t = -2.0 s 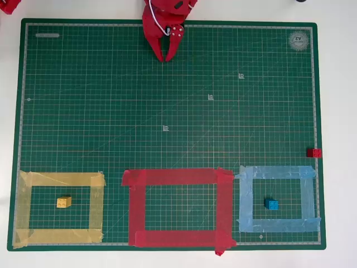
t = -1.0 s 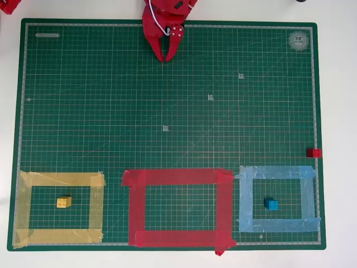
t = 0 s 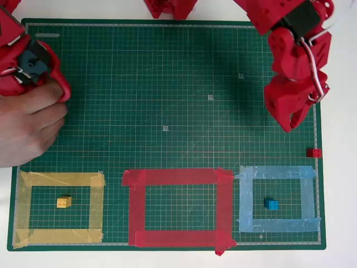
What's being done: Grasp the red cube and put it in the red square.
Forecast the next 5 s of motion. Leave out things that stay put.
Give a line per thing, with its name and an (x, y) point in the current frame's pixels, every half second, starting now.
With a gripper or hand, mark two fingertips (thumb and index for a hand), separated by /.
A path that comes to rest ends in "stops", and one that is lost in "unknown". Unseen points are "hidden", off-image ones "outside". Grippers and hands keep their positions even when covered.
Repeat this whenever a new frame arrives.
human hand: (8, 97)/(50, 82) (44, 100)/(84, 86) (61, 123)/(99, 110) (66, 133)/(105, 120) (70, 137)/(108, 123) (78, 135)/(114, 120) (84, 132)/(119, 117) (80, 135)/(117, 119) (78, 133)/(116, 118) (84, 130)/(120, 115) (73, 135)/(111, 118)
gripper: (290, 129)/(292, 128) (324, 133)/(325, 132) (326, 145)/(327, 144) (329, 159)/(338, 155) (312, 161)/(321, 154) (313, 161)/(321, 154) (314, 159)/(321, 152) (318, 160)/(325, 153) (322, 161)/(329, 154) (315, 157)/(322, 150) (317, 158)/(324, 151)

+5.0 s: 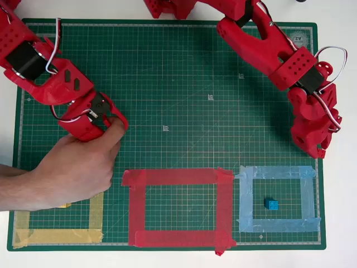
red cube: (320, 153) (320, 153) (320, 153) (320, 153) (322, 151) (324, 155) (315, 165) (255, 177) (204, 190) (190, 196) (182, 197)
human hand: (73, 135)/(111, 118) (74, 133)/(113, 117) (80, 131)/(117, 115) (87, 132)/(123, 117) (91, 133)/(127, 117) (92, 135)/(123, 121) (33, 151)/(75, 140) outside outside outside outside
gripper: (317, 158)/(324, 151) (318, 158)/(325, 151) (314, 157)/(321, 150) (317, 159)/(324, 152) (318, 157)/(325, 150) (317, 158)/(322, 153) (308, 166)/(313, 162) (250, 175)/(257, 172) (192, 189)/(199, 188) (185, 196)/(192, 195) (178, 196)/(184, 196)

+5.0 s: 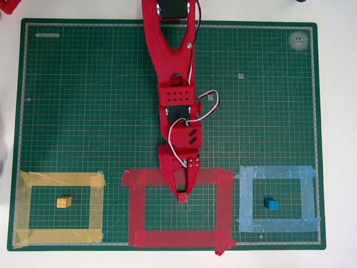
red cube: (182, 197) (177, 204) (174, 204) stops
gripper: (178, 196)/(184, 196) (172, 203)/(179, 203) (169, 203)/(176, 203) (169, 203)/(177, 203) (168, 203)/(177, 202) (166, 198)/(177, 198) (178, 170)/(180, 170) (179, 112)/(180, 112) (171, 92)/(173, 92) (165, 72)/(167, 72) (162, 64)/(164, 64)

